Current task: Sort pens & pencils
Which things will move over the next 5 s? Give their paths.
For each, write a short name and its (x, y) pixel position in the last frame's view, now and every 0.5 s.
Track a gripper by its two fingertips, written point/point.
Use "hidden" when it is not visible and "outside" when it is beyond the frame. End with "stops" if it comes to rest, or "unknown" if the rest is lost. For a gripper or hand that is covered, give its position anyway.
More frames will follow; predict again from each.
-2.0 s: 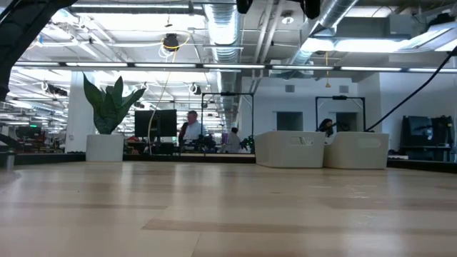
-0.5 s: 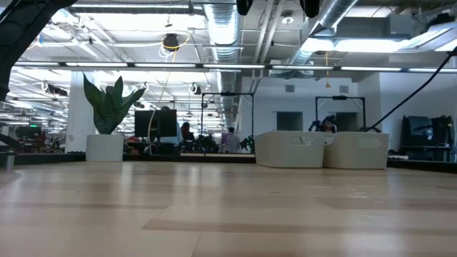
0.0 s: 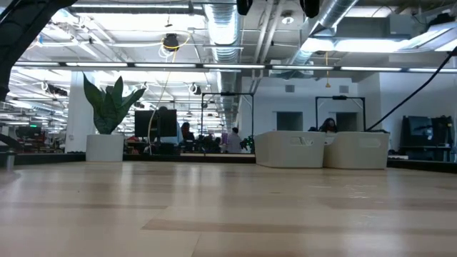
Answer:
dark pen: hidden hidden hidden hidden (310, 52) (322, 80) (323, 102) hidden hidden hidden hidden
robot's left gripper: outside outside outside outside outside (190, 10)/(191, 4) (189, 20)/(190, 15) (188, 23)/(190, 18) (188, 25)/(189, 20) (187, 27)/(189, 22) (186, 29)/(188, 24)
robot's right gripper: outside outside outside/(270, 2) (284, 32)/(286, 35) (307, 59)/(310, 61) (321, 87)/(324, 89) (332, 122)/(336, 123) (345, 136)/(348, 136) (355, 150)/(357, 149) (358, 160)/(360, 160) (356, 159)/(360, 159)

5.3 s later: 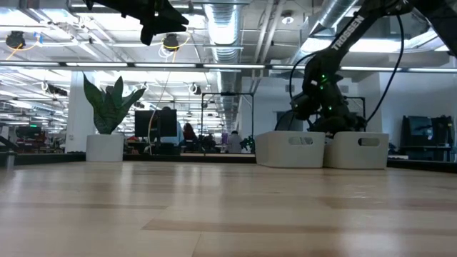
robot's left gripper: (186, 29)/(188, 24) (186, 29)/(188, 24) (186, 29)/(188, 24) (184, 34)/(187, 28) (183, 39)/(189, 24) (177, 49)/(186, 33) (169, 30)/(180, 14) (155, 30)/(170, 14) (126, 32)/(150, 22) (76, 20)/(109, 13) (7, 5)/(57, 4)
robot's right gripper: (356, 159)/(360, 158) (347, 133)/(352, 133) (327, 81)/(332, 83) (306, 46)/(310, 50) (302, 56)/(305, 60) (302, 55)/(304, 59) (302, 56)/(304, 59) (302, 56)/(304, 59) (301, 55)/(303, 58) (300, 54)/(302, 58) (300, 68)/(303, 71)

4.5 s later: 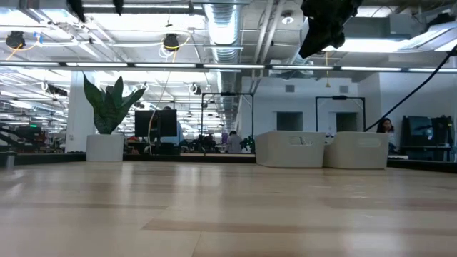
robot's left gripper: (82, 21)/(114, 14) (10, 5)/(59, 4) outside/(1, 22) outside outside outside outside outside outside outside outside
robot's right gripper: (300, 54)/(302, 58) (300, 67)/(303, 70) (301, 70)/(303, 73) (301, 70)/(303, 73) (298, 68)/(302, 72) (297, 66)/(300, 70) (290, 59)/(294, 64) stops

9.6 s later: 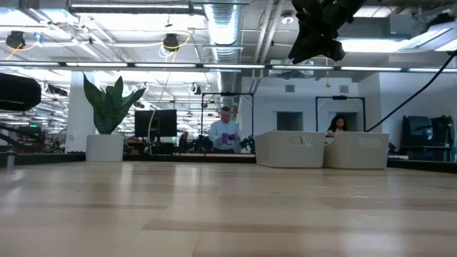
dark pen: hidden hidden hidden (113, 124) (190, 82) (230, 46) (240, 41) (249, 36) stops
robot's left gripper: outside outside outside (80, 127)/(71, 130) (167, 88)/(162, 90) (208, 53)/(205, 54) (211, 52)/(208, 54) (223, 48)/(219, 51) stops
robot's right gripper: (289, 58)/(294, 63) (289, 58)/(294, 63) (289, 54)/(292, 60) (291, 32)/(293, 43) (298, 24)/(300, 36) (301, 2)/(302, 26) outside/(281, 18) outside/(268, 29) outside/(251, 27) outside/(251, 26) (238, 4)/(244, 34)

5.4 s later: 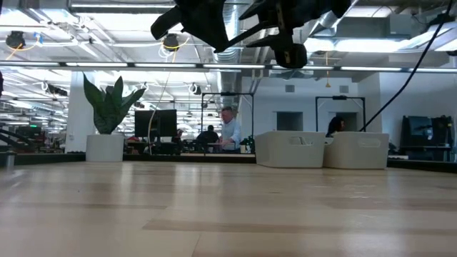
dark pen: (247, 34) (248, 33) (246, 31) (248, 30) (250, 29) (252, 25) (252, 21) (250, 22) (249, 32) (256, 47) (278, 65)
robot's left gripper: (225, 46)/(222, 48) (228, 43)/(225, 46) (227, 43)/(224, 46) (227, 43)/(224, 46) (228, 42)/(224, 46) (228, 42)/(224, 46) (230, 42)/(222, 50) (226, 37)/(218, 46) (201, 20)/(195, 27) (171, 9)/(171, 9) outside
robot's right gripper: (242, 17)/(249, 46) (246, 10)/(253, 41) (248, 15)/(252, 34) (250, 21)/(252, 32) (249, 20)/(251, 31) (249, 19)/(251, 30) (248, 17)/(250, 27) (249, 18)/(251, 28) (251, 25)/(253, 34) (250, 48)/(253, 56) (269, 57)/(271, 62)

